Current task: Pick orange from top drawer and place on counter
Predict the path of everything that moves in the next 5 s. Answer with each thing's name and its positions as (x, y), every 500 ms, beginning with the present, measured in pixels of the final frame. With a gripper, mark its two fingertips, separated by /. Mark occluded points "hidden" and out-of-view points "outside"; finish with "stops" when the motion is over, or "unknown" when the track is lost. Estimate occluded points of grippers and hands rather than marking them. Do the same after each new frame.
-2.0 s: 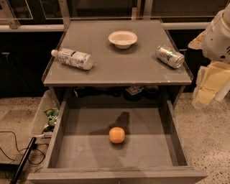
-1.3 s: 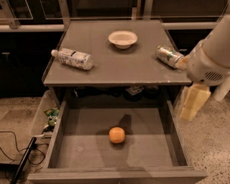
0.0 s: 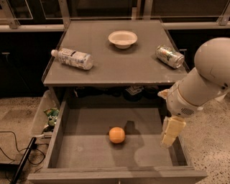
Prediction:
orange: (117, 135) (117, 135) (117, 135) (117, 135) (117, 135) (117, 135) (117, 135) (117, 135) (118, 132) (121, 117) (128, 101)
robot gripper: (158, 94)/(164, 146) (145, 107)/(144, 154) (134, 110)/(128, 155) (126, 111)/(118, 155) (120, 114)/(113, 156) (119, 119)/(113, 154) (114, 127)/(111, 146) (115, 127)/(112, 145) (115, 123)/(112, 142) (117, 107)/(115, 129) (124, 90)/(123, 114)

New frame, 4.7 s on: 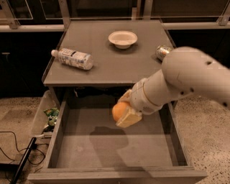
orange: (122, 112) (131, 95) (138, 81) (143, 67) (149, 54) (144, 41) (141, 43) (140, 49) (139, 55) (139, 58) (139, 59)
robot gripper: (118, 102)/(117, 124) (127, 84)/(126, 108) (133, 70)/(133, 94) (139, 57)/(139, 80) (144, 43)/(145, 67) (140, 31)/(140, 53) (137, 34)/(136, 54) (136, 41)/(135, 59) (136, 47)/(134, 65) (137, 51)/(135, 67) (137, 51)/(135, 67)

